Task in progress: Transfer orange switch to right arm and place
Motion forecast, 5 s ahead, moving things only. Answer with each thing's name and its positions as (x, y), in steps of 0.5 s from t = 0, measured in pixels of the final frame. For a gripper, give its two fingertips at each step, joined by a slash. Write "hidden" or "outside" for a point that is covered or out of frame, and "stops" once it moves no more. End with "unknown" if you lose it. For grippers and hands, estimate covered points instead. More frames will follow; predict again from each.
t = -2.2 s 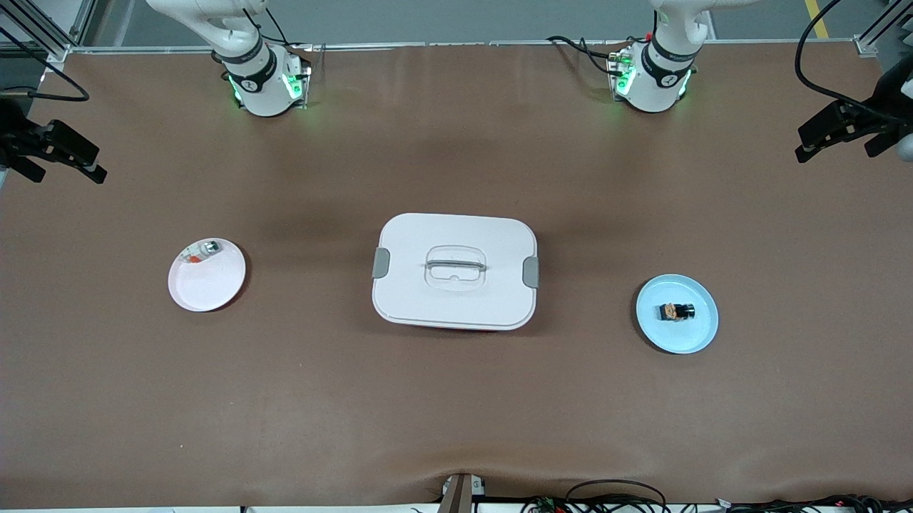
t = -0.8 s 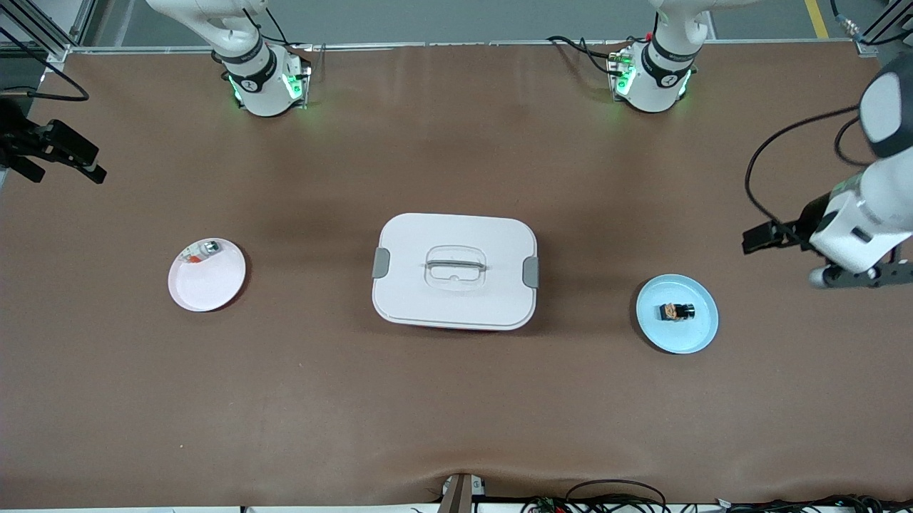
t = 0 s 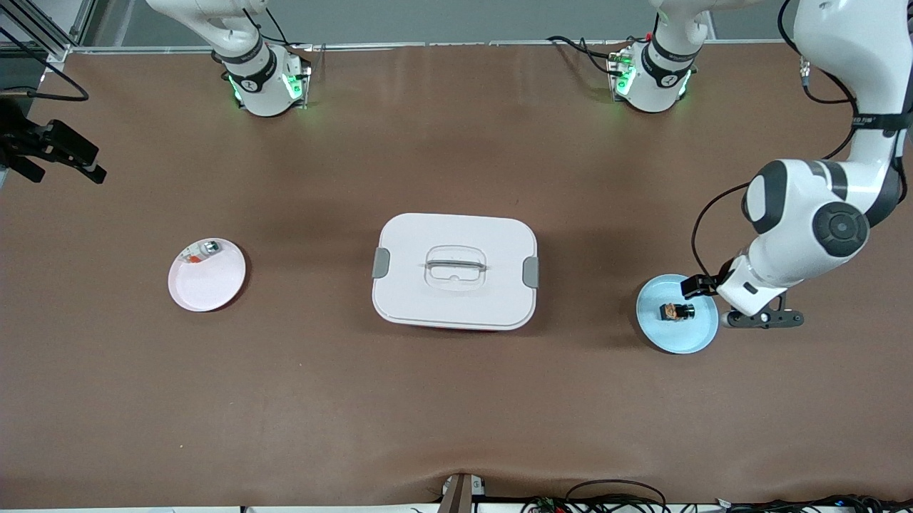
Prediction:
black and orange switch: (678, 311) (678, 311) (678, 311) (678, 311) (673, 306) (665, 300) (658, 293) (619, 282) (559, 267) (485, 246) (453, 238)
robot's left gripper: (688, 296)/(730, 295) (669, 311)/(709, 312) (665, 312)/(704, 315) (661, 314)/(699, 317) (664, 315)/(693, 317) (667, 316)/(697, 319) (656, 305)/(688, 306) (614, 295)/(645, 286) (549, 282)/(573, 261) (479, 259)/(497, 231) (450, 250)/(465, 220)
robot's right gripper: (44, 177)/(101, 179) (44, 178)/(101, 179) (44, 178)/(101, 179) (44, 178)/(101, 179) (45, 178)/(102, 179) (46, 179)/(103, 180) (40, 178)/(98, 179) (61, 179)/(119, 177) (137, 159)/(194, 149) (254, 141)/(305, 131) (323, 164)/(360, 156)

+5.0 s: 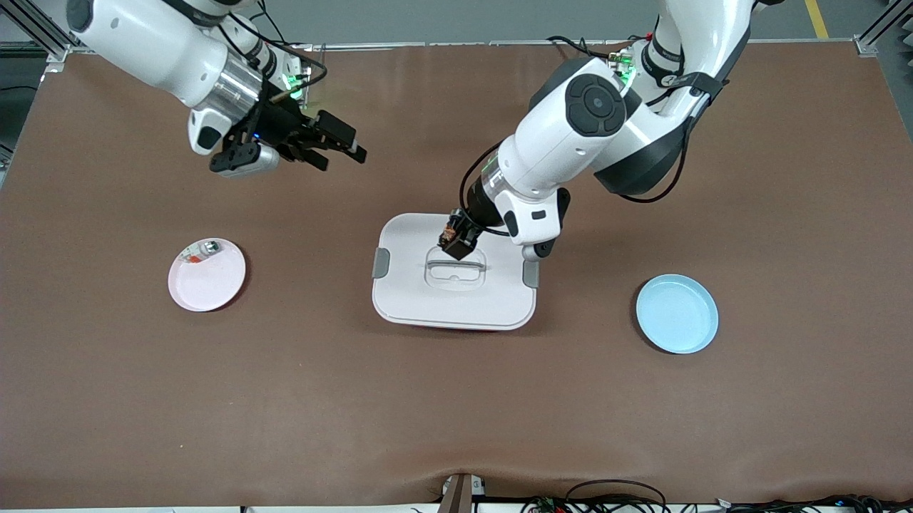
robot's left gripper: (448, 250)/(464, 220) (442, 255)/(457, 225) (442, 257)/(456, 226) (442, 257)/(457, 226) (443, 258)/(457, 227) (443, 258)/(458, 227) (443, 257)/(457, 227) (439, 253)/(452, 222) (438, 252)/(451, 221) (437, 256)/(455, 215) (476, 270)/(493, 227)
robot's right gripper: (327, 165)/(363, 158) (372, 180)/(400, 175) (395, 209)/(423, 206) (411, 225)/(439, 218) (428, 232)/(459, 221) (431, 237)/(460, 227) (436, 240)/(464, 231) (447, 243)/(464, 238) stops

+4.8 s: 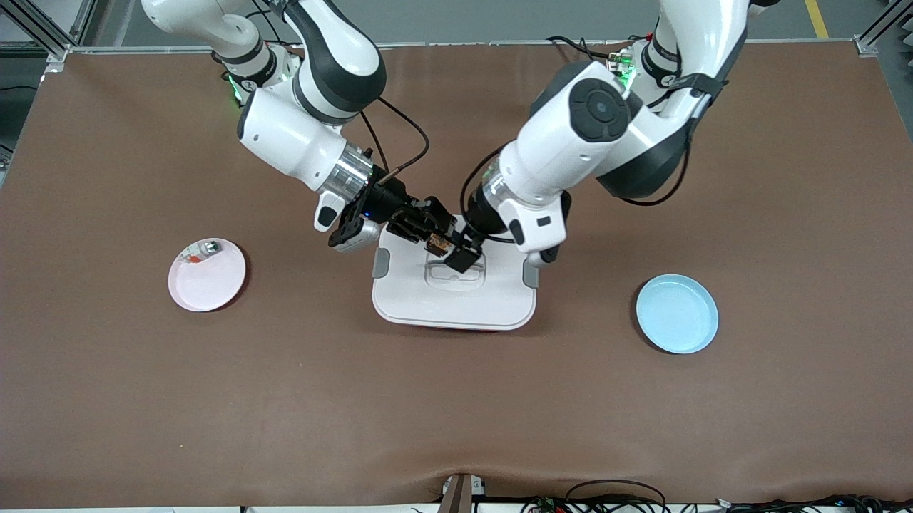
black and orange switch: (439, 244) (441, 239) (443, 233) (414, 235) (357, 232) (292, 228) (214, 225) (165, 229) (171, 247) (180, 262) (196, 273)
robot's left gripper: (449, 262)/(466, 220) (537, 267)/(561, 226) (663, 269)/(700, 232) (755, 269)/(806, 242) (812, 248)/(874, 232) (815, 226)/(880, 217) (813, 200)/(875, 192) (802, 198)/(863, 191) (789, 201)/(851, 196) (776, 199)/(838, 196) (782, 193)/(844, 189)
robot's right gripper: (450, 246)/(461, 242) (453, 242)/(464, 238) (459, 237)/(470, 233) (427, 238)/(439, 233) (374, 230)/(388, 223) (290, 232)/(304, 219) (210, 233)/(221, 216) (153, 239)/(162, 223) (158, 254)/(165, 239) (177, 275)/(183, 261) (192, 285)/(196, 272)

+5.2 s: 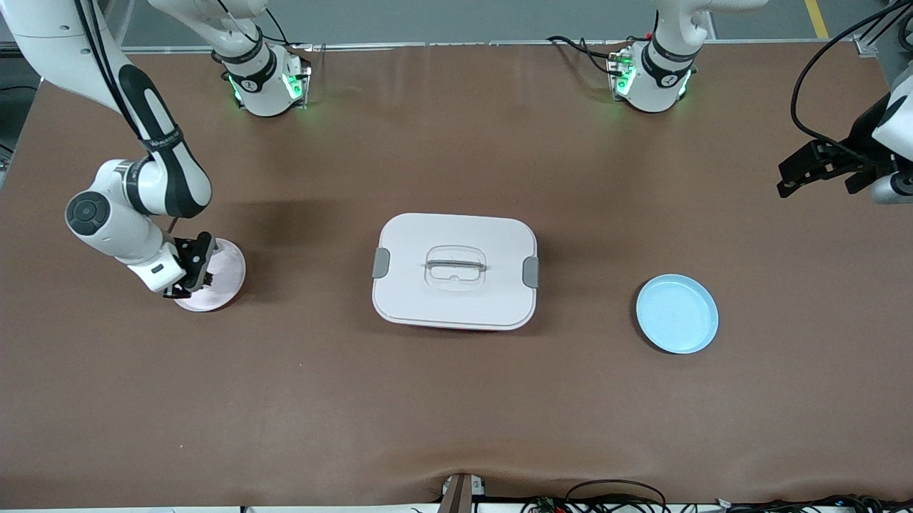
robot's left gripper: (783, 193)/(845, 189) (774, 192)/(836, 189) (774, 193)/(835, 190) (771, 192)/(833, 189) (765, 180)/(827, 178) stops
robot's right gripper: (197, 287)/(201, 274) (206, 287)/(210, 274) (210, 285)/(214, 272) (209, 288)/(215, 266) (206, 296)/(216, 262) (192, 296)/(203, 259) (175, 286)/(201, 254) (164, 274)/(204, 260) (153, 256)/(196, 248) (137, 235)/(184, 226) (95, 219)/(150, 211)

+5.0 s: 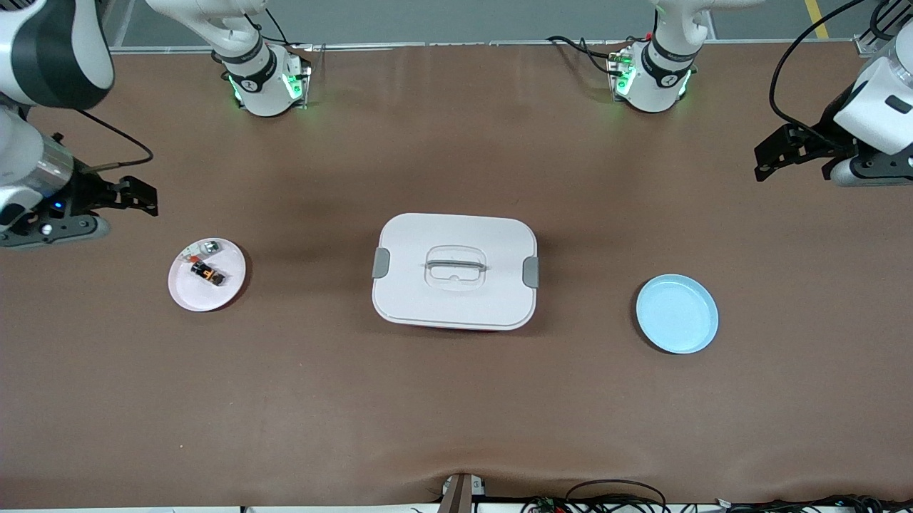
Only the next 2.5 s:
robot's right gripper: (100, 220)/(153, 211) (73, 218)/(132, 214) (51, 217)/(114, 213) (46, 217)/(110, 213) stops

